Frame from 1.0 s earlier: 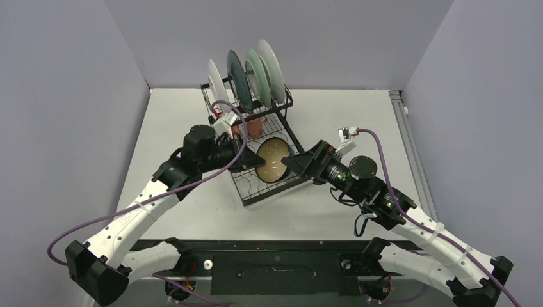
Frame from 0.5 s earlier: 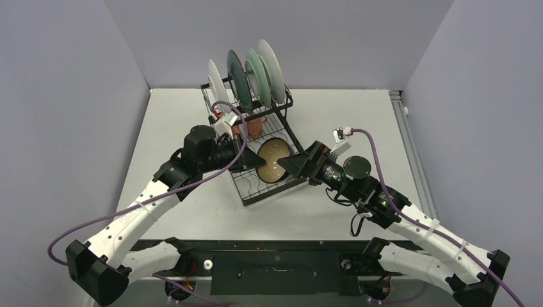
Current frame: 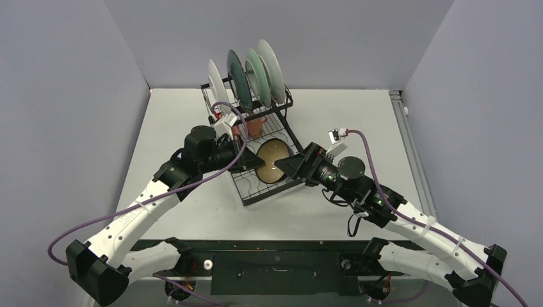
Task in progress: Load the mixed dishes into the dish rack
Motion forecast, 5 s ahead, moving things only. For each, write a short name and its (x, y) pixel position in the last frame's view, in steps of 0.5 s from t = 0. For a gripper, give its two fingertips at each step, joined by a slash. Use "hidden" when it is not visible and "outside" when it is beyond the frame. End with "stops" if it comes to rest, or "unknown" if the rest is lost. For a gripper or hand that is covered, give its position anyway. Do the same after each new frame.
blue bowl with tan interior: (272, 161) (271, 162) (271, 162) (273, 165) (275, 167) (273, 166) (270, 165) (263, 165) (257, 166) stops
robot's left gripper: (264, 161)/(264, 161) (263, 163)/(263, 163) (262, 163)/(262, 163) (261, 164)/(263, 164) (256, 165)/(262, 165) (236, 165)/(248, 166) (219, 168)/(236, 171) (211, 175)/(234, 180) (210, 180)/(231, 186) (212, 185)/(233, 191) (212, 186)/(233, 193)
robot's right gripper: (276, 162)/(288, 168) (275, 161)/(286, 167) (274, 163)/(285, 167) (274, 164)/(286, 168) (276, 167)/(289, 171) (271, 165)/(287, 166) (267, 167)/(284, 163) (256, 167)/(273, 160) (248, 169)/(265, 161) (250, 171)/(265, 162) (253, 169)/(268, 160)

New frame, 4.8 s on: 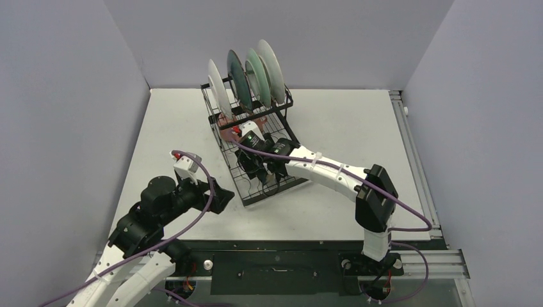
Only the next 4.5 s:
robot's right gripper: (253, 169)/(268, 160) (252, 172)/(267, 163) (252, 172)/(267, 163) (251, 174)/(266, 166) (251, 174)/(266, 167) (250, 175)/(269, 166) (251, 168)/(271, 160) (252, 161)/(274, 152) (274, 160)/(297, 153) (308, 169)/(332, 166)

